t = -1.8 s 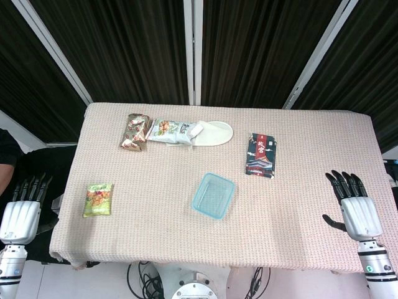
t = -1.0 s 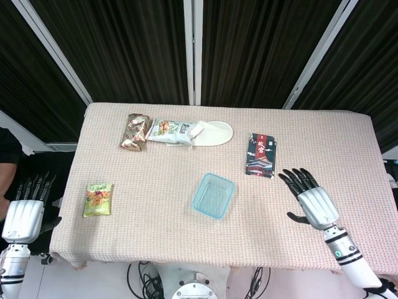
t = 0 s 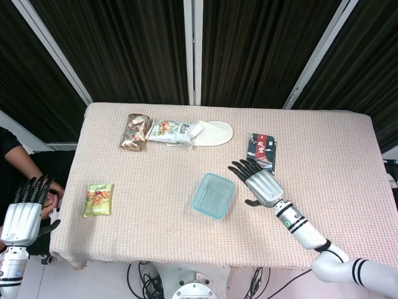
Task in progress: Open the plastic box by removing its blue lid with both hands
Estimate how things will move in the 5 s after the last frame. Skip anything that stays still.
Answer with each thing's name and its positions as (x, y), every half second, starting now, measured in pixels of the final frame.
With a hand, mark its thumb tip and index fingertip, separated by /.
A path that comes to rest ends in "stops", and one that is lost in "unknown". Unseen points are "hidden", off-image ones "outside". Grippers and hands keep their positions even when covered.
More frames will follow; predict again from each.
blue plastic lid: (213, 196) (213, 196) (198, 192) (200, 191) (200, 191) (202, 189) (210, 184) stops
clear plastic box: (213, 196) (213, 196) (198, 193) (200, 192) (200, 191) (202, 189) (210, 185) stops
left robot hand: (60, 221)/(53, 178) (60, 220)/(53, 178) (59, 220)/(53, 178) (61, 219)/(55, 177) (62, 221)/(57, 179) (66, 222)/(62, 180) (88, 212)/(93, 172) (145, 200)/(167, 164) (185, 197)/(214, 166) (190, 198)/(216, 166) (192, 198)/(217, 166)
right robot hand: (245, 201)/(228, 167) (234, 188)/(214, 156) (210, 176)/(187, 147) (208, 179)/(190, 154) (203, 204)/(177, 183) (203, 223)/(172, 203) (223, 217)/(197, 192) (258, 204)/(243, 170) (286, 195)/(282, 156) (285, 197)/(280, 159) (285, 199)/(280, 161)
person's left hand: (56, 197)/(59, 202) (49, 196)/(50, 201) (60, 175)/(65, 174) (56, 173)/(53, 169) (59, 172)/(57, 169) (59, 172)/(59, 168) (52, 169)/(54, 166) (55, 160)/(56, 158) (61, 143)/(65, 142) (61, 137)/(65, 137) (54, 179)/(58, 181)
person's right hand: (52, 206)/(56, 201) (55, 212)/(59, 211) (51, 217)/(54, 219) (51, 220)/(55, 221) (50, 221)/(54, 221) (47, 223)/(51, 223) (41, 227)/(47, 227) (50, 224)/(54, 222) outside outside outside

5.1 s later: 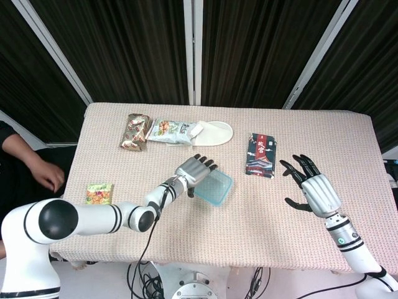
blue plastic lid: (209, 184) (205, 185) (191, 186) (193, 188) (197, 189) (198, 189) (198, 189) (197, 188) (197, 188) stops
clear plastic box: (209, 186) (205, 186) (191, 187) (193, 189) (197, 190) (198, 190) (198, 190) (197, 190) (197, 189) stops
left robot hand: (192, 197)/(218, 166) (191, 199)/(212, 168) (180, 202)/(195, 168) (183, 205)/(197, 170) (186, 205)/(200, 170) (187, 205)/(201, 171) (188, 205)/(201, 171) (188, 204)/(201, 170) (188, 204)/(201, 170) stops
right robot hand: (285, 199)/(280, 161) (270, 208)/(261, 172) (233, 215)/(219, 191) (216, 212)/(207, 197) (212, 211)/(205, 199) (208, 210)/(203, 200) (208, 210)/(202, 199) (208, 208)/(204, 198) (209, 207)/(206, 196) (209, 205)/(206, 194) (207, 203)/(205, 192)
person's left hand: (52, 189)/(56, 192) (50, 207)/(56, 208) (53, 204)/(60, 204) (55, 198)/(61, 198) (68, 167)/(71, 170) (77, 132)/(78, 139) (78, 109)/(77, 116) (77, 107)/(75, 114) stops

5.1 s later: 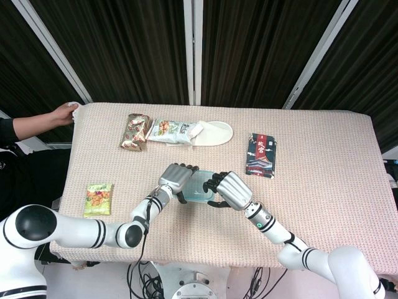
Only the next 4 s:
blue plastic lid: (195, 186) (194, 185) (195, 186) (199, 187) (200, 185) (208, 183) (226, 179) (252, 176) (252, 176)
left robot hand: (186, 202)/(198, 168) (185, 203)/(198, 166) (185, 205)/(200, 168) (186, 208)/(204, 170) (183, 204)/(201, 167) (180, 200)/(197, 163) (176, 196)/(192, 158) (169, 189)/(181, 150) (135, 174)/(138, 131)
right robot hand: (207, 202)/(205, 191) (206, 201)/(205, 191) (206, 201)/(204, 191) (211, 197)/(205, 190) (213, 197)/(208, 192) (223, 197)/(217, 190) (241, 195)/(234, 187) (257, 183)/(252, 169) (292, 192)/(283, 153)
person's left hand: (78, 105)/(76, 113) (79, 105)/(77, 113) (82, 106)/(80, 113) (60, 164)/(65, 171) (35, 189)/(46, 194) (38, 174)/(45, 175) (32, 164)/(43, 168) (39, 162)/(47, 161) (51, 136)/(50, 141)
person's right hand: outside outside outside outside (32, 198)/(39, 196) (35, 189)/(40, 188) (33, 165)/(40, 166) (39, 166)/(44, 166) (46, 197)/(50, 199)

